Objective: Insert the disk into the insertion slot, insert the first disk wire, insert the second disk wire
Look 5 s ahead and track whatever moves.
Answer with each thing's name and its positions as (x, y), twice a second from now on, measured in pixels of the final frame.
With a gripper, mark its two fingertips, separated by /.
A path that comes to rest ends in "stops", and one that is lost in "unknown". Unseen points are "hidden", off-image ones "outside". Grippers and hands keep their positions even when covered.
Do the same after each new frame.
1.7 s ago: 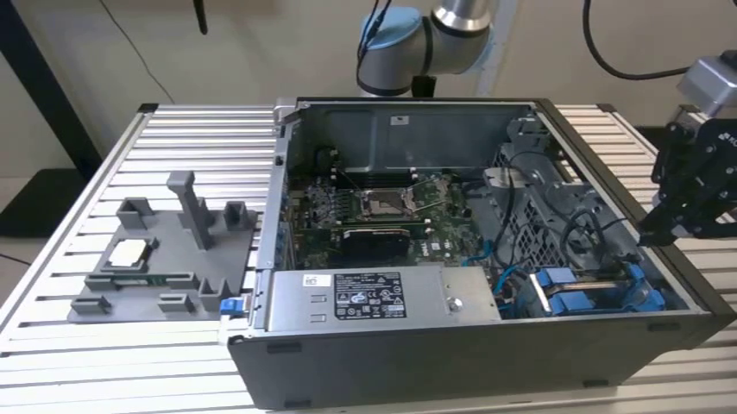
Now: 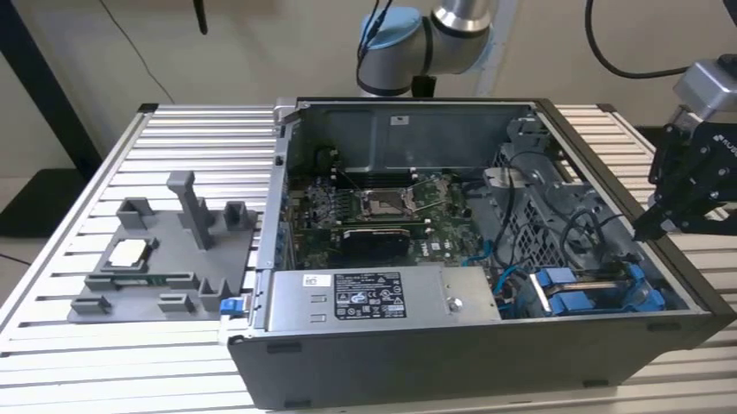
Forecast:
gripper: (644, 229)/(647, 234) (644, 229)/(647, 234) (643, 228)/(648, 235) (641, 227)/(648, 238) (643, 230)/(645, 234) (643, 231)/(645, 234) (649, 227)/(651, 231) (652, 227)/(662, 243) (653, 235)/(663, 251) (647, 224)/(655, 241) (647, 220)/(654, 237)

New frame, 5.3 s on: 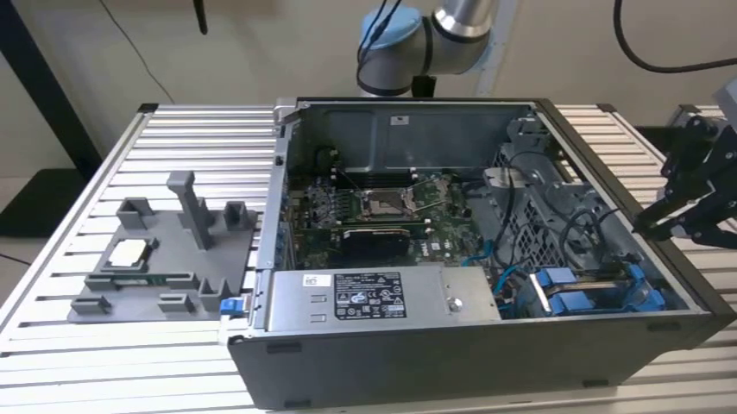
black disk cable: (606, 215) (608, 219) (609, 224) (611, 228) (610, 226) (608, 222) (605, 218) (603, 214) (599, 212) (593, 210) (587, 209)
gripper: (647, 218)/(655, 235) (647, 218)/(655, 234) (643, 223)/(650, 239) (648, 229)/(655, 246) (653, 232)/(660, 249) (649, 233)/(655, 250) (643, 219)/(649, 236) (642, 214)/(647, 231) (645, 222)/(647, 228) (640, 219)/(641, 225) (627, 218)/(629, 224)

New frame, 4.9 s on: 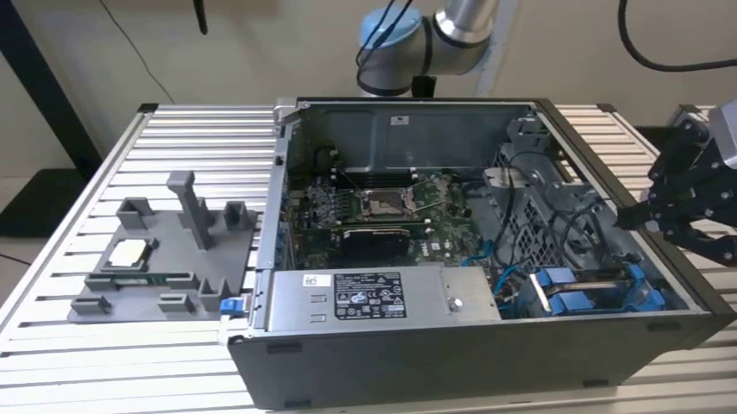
black disk cable: (588, 208) (583, 213) (578, 217) (573, 222) (570, 224) (570, 224) (571, 223) (573, 222) stops
gripper: (630, 217)/(632, 223) (617, 224)/(618, 230) (606, 232)/(608, 238) (600, 242)/(602, 249) (593, 242)/(595, 249) (595, 243)/(597, 249) (597, 248)/(599, 254) (596, 250)/(599, 256) (597, 248)/(599, 254) (601, 251)/(604, 257) (602, 254)/(605, 260)

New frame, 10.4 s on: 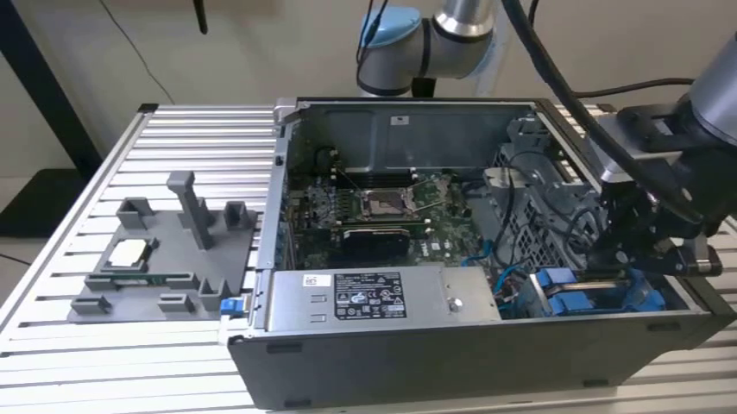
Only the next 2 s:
gripper: (603, 249)/(609, 261) (609, 241)/(615, 253) (614, 233)/(621, 245) (620, 225)/(627, 237) (624, 219)/(631, 232)

